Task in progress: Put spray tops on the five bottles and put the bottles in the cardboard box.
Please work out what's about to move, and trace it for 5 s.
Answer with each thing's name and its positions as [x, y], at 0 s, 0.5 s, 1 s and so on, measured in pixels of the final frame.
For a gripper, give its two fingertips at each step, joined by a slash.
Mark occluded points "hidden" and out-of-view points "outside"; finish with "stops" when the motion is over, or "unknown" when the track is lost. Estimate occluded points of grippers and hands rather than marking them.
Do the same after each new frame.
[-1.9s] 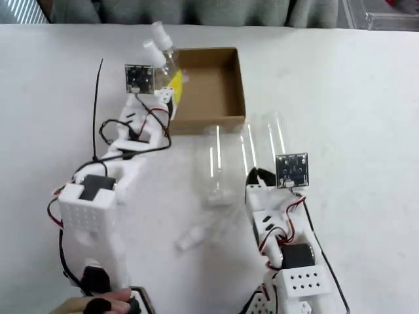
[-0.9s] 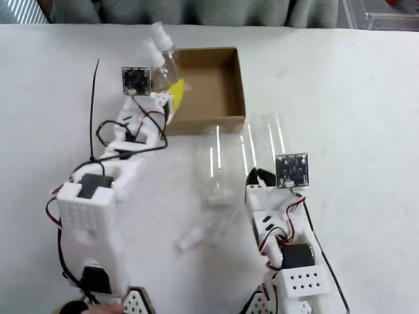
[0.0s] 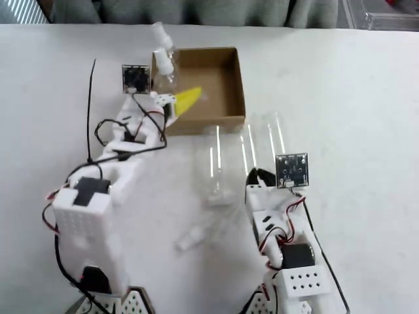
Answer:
clear plastic bottle: [215, 162] [215, 162] [215, 162] [215, 162] [215, 162] [215, 162] [215, 162] [215, 162] hidden hidden [196, 181]
white spray top: [223, 198] [223, 198] [223, 198] [223, 198] [223, 198] [223, 198] [223, 198] [223, 198] hidden hidden [225, 207]
left gripper: [148, 73]/[201, 88] [141, 90]/[196, 101] [123, 127]/[175, 136] [105, 164]/[155, 171] [114, 184]/[133, 196] [115, 186]/[134, 197] [116, 187]/[134, 199] [114, 186]/[131, 197] [106, 184]/[125, 192] [102, 184]/[120, 191] [99, 185]/[115, 193]
right gripper: [253, 168]/[257, 168] [253, 168]/[257, 168] [253, 170]/[257, 170] [253, 172]/[257, 172] [257, 171]/[260, 171] [232, 143]/[236, 142] [223, 152]/[226, 150] [215, 162]/[219, 160] [212, 176]/[215, 173] [228, 182]/[231, 179] [269, 177]/[273, 175]

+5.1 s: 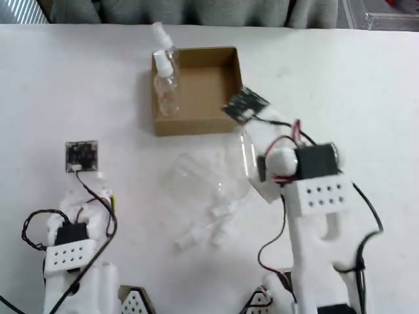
clear plastic bottle: [196, 181] [196, 181] [196, 181] [196, 181] [196, 181] [196, 181] [196, 179] [158, 183] [129, 186] [131, 189] [136, 194]
left gripper: [98, 185]/[114, 194] [127, 189]/[129, 203] [161, 190]/[149, 210] [184, 182]/[174, 212] [203, 171]/[196, 203] [207, 171]/[200, 203] [207, 170]/[201, 199] [158, 174]/[172, 191] [122, 177]/[151, 186] [120, 174]/[154, 184] [118, 169]/[162, 178]
right gripper: [275, 177]/[278, 174] [303, 198]/[307, 196] [323, 215]/[327, 215] stops

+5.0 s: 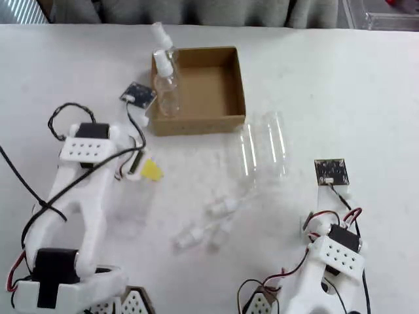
clear plastic bottle: [136, 194] [136, 194] [136, 194] [136, 193] [137, 194] [137, 193] [134, 195] [134, 197] [134, 197] [131, 197] [123, 195]
left gripper: [118, 169]/[163, 178] [118, 165]/[162, 175] [123, 172]/[165, 185] [128, 175]/[164, 188] [129, 176]/[168, 190] [129, 174]/[162, 187] [126, 174]/[159, 187] [121, 175]/[159, 190] [120, 177]/[157, 190] [122, 178]/[154, 190] [113, 177]/[146, 184]

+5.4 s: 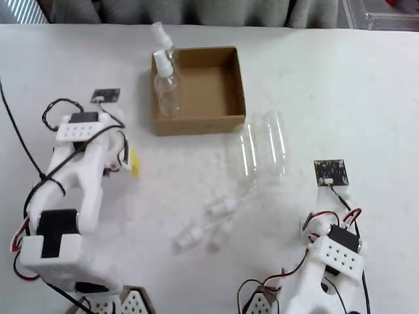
clear plastic bottle: [116, 193] [100, 183] [85, 177] [83, 175] [81, 174] [80, 173] [80, 173] [88, 174] [103, 176] [106, 177] [106, 177]
left gripper: [105, 175]/[138, 178] [81, 171]/[113, 162] [67, 167]/[96, 155] [65, 165]/[95, 153] [64, 164]/[93, 150] [63, 163]/[91, 150] [62, 162]/[90, 150] [70, 159]/[100, 150] [83, 152]/[116, 149] [85, 151]/[120, 148] [86, 150]/[120, 148]
right gripper: [321, 217]/[325, 217] [323, 206]/[327, 205] [275, 218]/[281, 212] [249, 231]/[251, 216] [224, 243]/[221, 220] [224, 238]/[221, 224] [276, 217]/[279, 209] [334, 201]/[342, 198] [374, 197]/[382, 198] [383, 197]/[392, 198] [385, 198]/[393, 198]

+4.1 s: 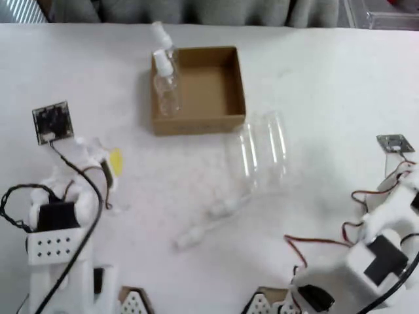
clear plastic bottle: [105, 177] [106, 177] [106, 177] [111, 177] [135, 181] [159, 184] [178, 186] stops
white spray top: hidden hidden hidden hidden hidden hidden [274, 72] [244, 78] [213, 84] [199, 95] [195, 111]
left gripper: [85, 151]/[119, 148] [86, 151]/[120, 148] [86, 150]/[120, 148] [92, 151]/[126, 149] [120, 155]/[153, 160] [148, 159]/[180, 171] [171, 163]/[202, 179] stops
right gripper: [382, 196]/[390, 198] [383, 197]/[392, 198] [385, 198]/[393, 198] [378, 191]/[388, 189] [338, 147]/[352, 147] [298, 104]/[317, 105] [260, 70]/[283, 72] [228, 76]/[254, 75] [197, 81]/[225, 78] [183, 92]/[211, 88] [180, 109]/[206, 105]

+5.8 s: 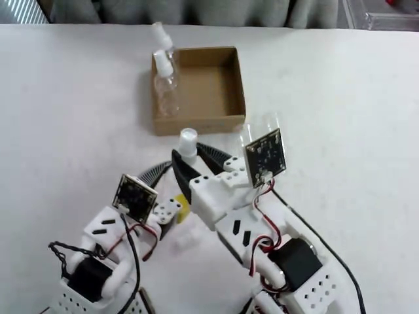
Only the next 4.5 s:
clear plastic bottle: [179, 185] [179, 185] [176, 184] [176, 184] [176, 184] [166, 175] [152, 158] [167, 128] [182, 133] [183, 138]
white spray top: [187, 148] [187, 154] [181, 157] [179, 156] [177, 156] [161, 144] [137, 123] [154, 87] [173, 91] [172, 101]
left gripper: [173, 162]/[203, 179] [173, 161]/[203, 179] [169, 159]/[199, 176] [168, 159]/[199, 176] [168, 159]/[198, 177] [152, 149]/[187, 161] [130, 131]/[171, 135] [146, 100]/[185, 104] [165, 104]/[202, 111] [164, 109]/[205, 117]
right gripper: [174, 150]/[196, 143] [177, 151]/[208, 136] [191, 134]/[196, 131] [190, 134]/[196, 131] [189, 133]/[195, 130] [200, 142]/[206, 140] [216, 157]/[222, 156] [189, 170]/[194, 167] [178, 178]/[184, 173] [182, 172]/[186, 167]

